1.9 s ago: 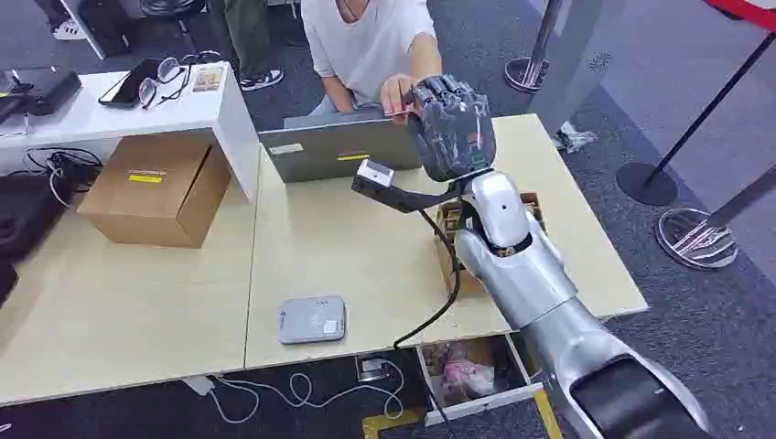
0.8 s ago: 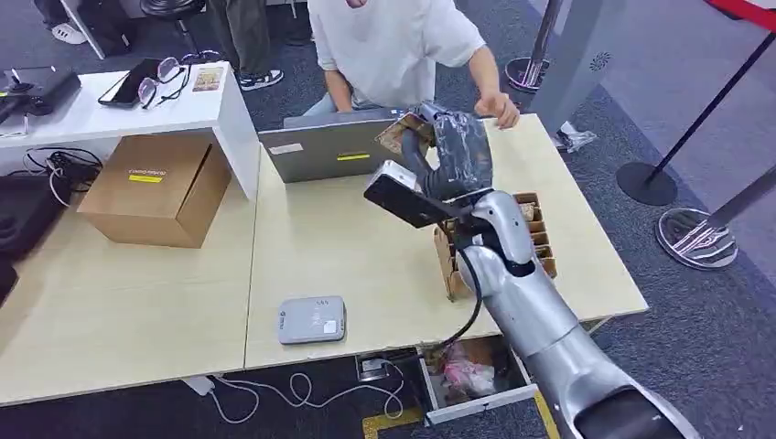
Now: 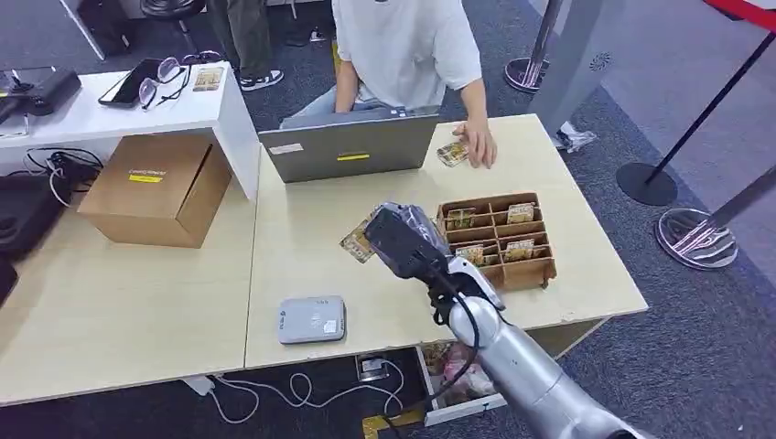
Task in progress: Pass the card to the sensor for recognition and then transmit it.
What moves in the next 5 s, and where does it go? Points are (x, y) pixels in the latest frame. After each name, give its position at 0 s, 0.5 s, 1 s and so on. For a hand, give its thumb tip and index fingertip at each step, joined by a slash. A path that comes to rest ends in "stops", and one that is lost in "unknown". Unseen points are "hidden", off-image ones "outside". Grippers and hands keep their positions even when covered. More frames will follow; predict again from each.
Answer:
yellow printed card: (363, 240) (366, 280) (341, 298) (316, 306) (313, 309) (321, 314) (314, 317) (314, 317) (324, 317) (329, 315) (328, 312)
five-fingered robot hand: (376, 238)/(380, 212) (381, 276)/(383, 250) (353, 293)/(358, 264) (329, 300)/(330, 269) (325, 304)/(325, 273) (332, 307)/(330, 277) (325, 311)/(320, 284) (324, 312)/(317, 289) (333, 311)/(330, 285) stops
human hand on the right: (455, 132)/(473, 163) (350, 50)/(343, 57) outside (303, 7)/(298, 2) outside (347, 5)/(355, 1) outside outside outside outside outside
human hand on the left: outside outside (310, 91)/(303, 99) outside outside (337, 110)/(330, 116) outside outside outside outside outside

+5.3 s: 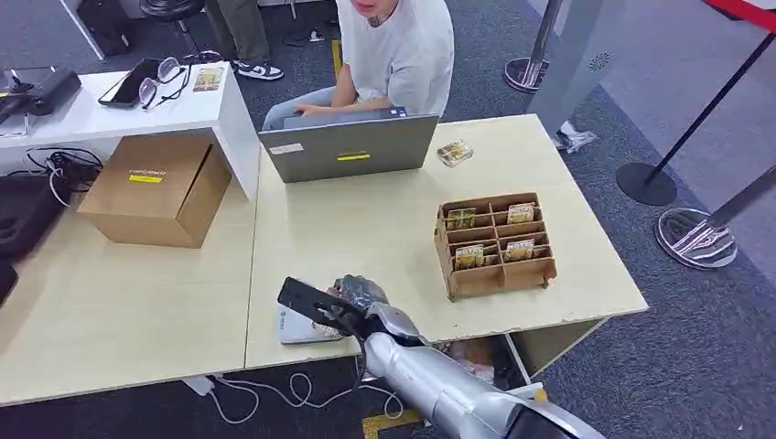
yellow printed card: (327, 309) (310, 279) (301, 222) (302, 153) (331, 104) (365, 82) hidden hidden hidden (452, 150) (451, 150)
five-fingered robot hand: (336, 306)/(333, 284) (318, 281)/(311, 259) (307, 228)/(303, 204) (306, 161)/(307, 136) (332, 110)/(323, 88) (367, 93)/(354, 60) (370, 99)/(350, 41) (362, 106)/(375, 22) (385, 135)/(413, 48) (432, 209)/(441, 126) (427, 261)/(445, 175)
human hand on the right: (308, 105)/(295, 109) (306, 107)/(293, 112) (339, 72)/(319, 84) (385, 28)/(360, 50) (384, 54)/(373, 74) (372, 73)/(354, 86) (368, 74)/(353, 80) (424, 97)/(421, 108) (462, 126)/(471, 142) (454, 138)/(467, 156) (452, 139)/(465, 154)

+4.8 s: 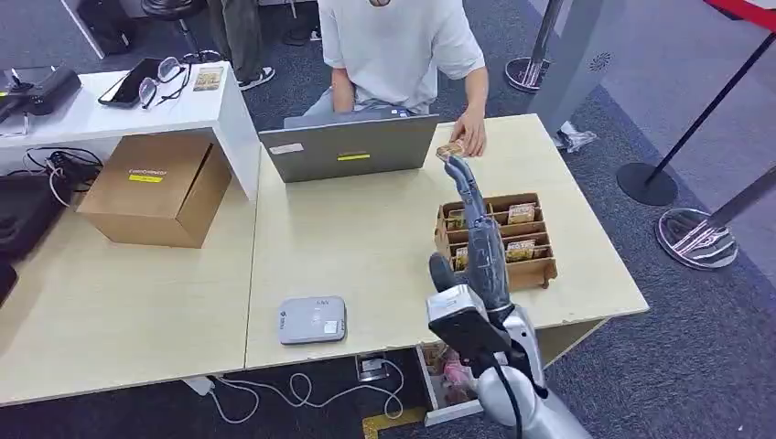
yellow printed card: (451, 149) (451, 150) (457, 143) (460, 147) (460, 144) (464, 138) (462, 142) stops
five-fingered robot hand: (435, 256)/(447, 164) (413, 269)/(440, 193) (414, 281)/(438, 211) (427, 287)/(446, 216) (446, 284)/(446, 215) (443, 271)/(433, 204) (455, 263)/(440, 195) (476, 266)/(462, 199) (479, 275)/(464, 213) (474, 271)/(453, 214) (473, 270)/(452, 216)
human hand on the right: (452, 139)/(466, 154) (451, 139)/(464, 154) (452, 132)/(468, 145) (447, 136)/(473, 148) (455, 133)/(471, 146) (457, 126)/(476, 138) (450, 132)/(474, 146) (454, 138)/(469, 151) stops

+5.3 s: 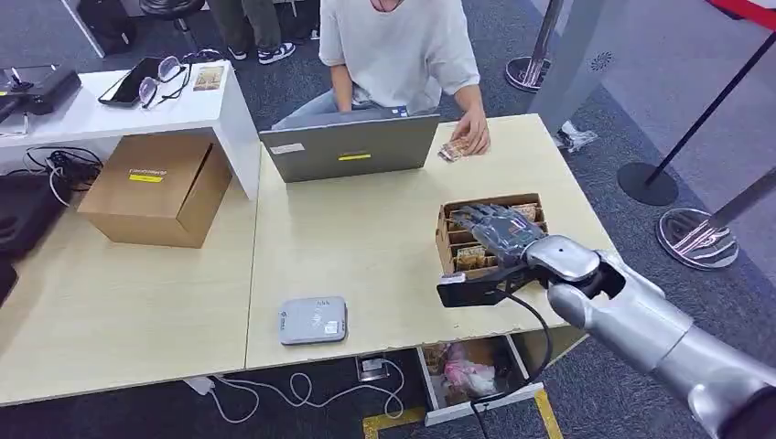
five-fingered robot hand: (473, 269)/(451, 217) (468, 269)/(450, 221) (463, 270)/(449, 225) (461, 269)/(448, 227) (468, 264)/(456, 226) (475, 264)/(463, 230) (480, 264)/(468, 229) (483, 263)/(473, 227) (487, 264)/(475, 226) (489, 270)/(477, 232) (487, 277)/(473, 243)
human hand on the right: (451, 139)/(467, 152) (454, 138)/(469, 150) (457, 137)/(470, 148) (456, 137)/(470, 148) (455, 136)/(472, 148) (457, 127)/(480, 140) (456, 129)/(478, 143) (454, 135)/(473, 148) (452, 139)/(469, 152) (454, 131)/(474, 144) (463, 130)/(481, 145)

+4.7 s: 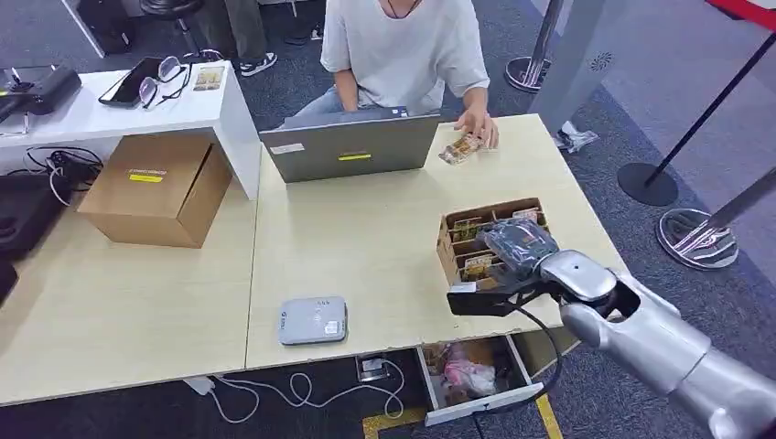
five-fingered robot hand: (490, 272)/(479, 235) (485, 281)/(469, 247) (478, 278)/(463, 245) (484, 276)/(471, 245) (488, 273)/(476, 244) (487, 267)/(476, 238) (487, 264)/(476, 232) (510, 278)/(491, 232) (520, 283)/(503, 242) (523, 284)/(510, 250) (515, 280)/(502, 247)
human hand on the right: (456, 126)/(477, 139) (468, 133)/(484, 149) (469, 135)/(484, 150) (469, 135)/(484, 150) (469, 135)/(484, 150) (469, 135)/(484, 150) (470, 136)/(485, 150) (512, 189)/(534, 205) (522, 201)/(543, 210) (521, 196)/(539, 200) (518, 178)/(543, 187)

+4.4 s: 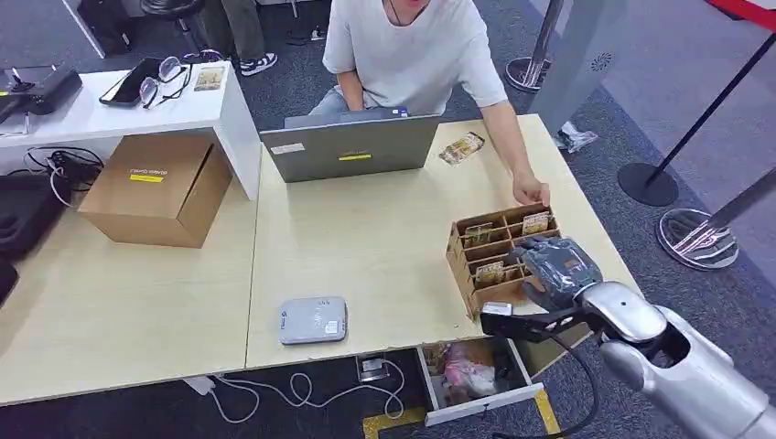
five-fingered robot hand: (525, 285)/(512, 251) (517, 281)/(504, 248) (509, 277)/(496, 244) (501, 275)/(488, 242) (494, 281)/(481, 245) (486, 290)/(472, 257) (483, 294)/(468, 260) (484, 297)/(467, 258) (489, 299)/(465, 248) (499, 291)/(481, 243) (509, 289)/(494, 249)
human hand on the right: (521, 200)/(538, 203) (519, 181)/(542, 190) (516, 163)/(545, 177) (511, 145)/(541, 158) (499, 133)/(514, 127) (498, 133)/(512, 129) (498, 133)/(512, 129) (498, 133)/(512, 129) (504, 147)/(518, 143) (525, 200)/(541, 200) (524, 195)/(536, 189)

